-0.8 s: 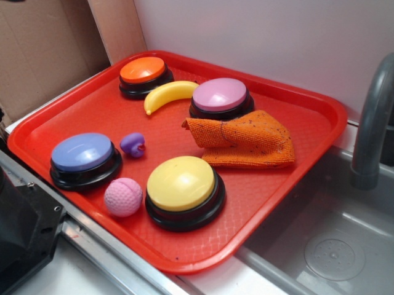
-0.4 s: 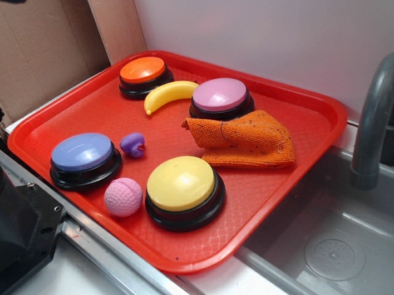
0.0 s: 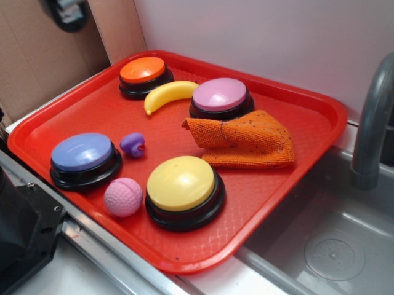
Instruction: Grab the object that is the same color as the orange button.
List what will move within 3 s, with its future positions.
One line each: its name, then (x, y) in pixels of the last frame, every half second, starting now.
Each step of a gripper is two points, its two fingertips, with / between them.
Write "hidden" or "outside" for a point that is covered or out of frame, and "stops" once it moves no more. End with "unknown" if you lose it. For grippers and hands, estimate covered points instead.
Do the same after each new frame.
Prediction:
orange cloth: (245, 141) (245, 141) (245, 141) (245, 142) (244, 142) (235, 139) (229, 136)
robot's right gripper: (61, 3)/(83, 28) (183, 42)/(191, 77) (248, 95)/(248, 131) (282, 121)/(273, 158) (278, 140)/(271, 172) (272, 142)/(271, 161) (223, 101)/(228, 111)

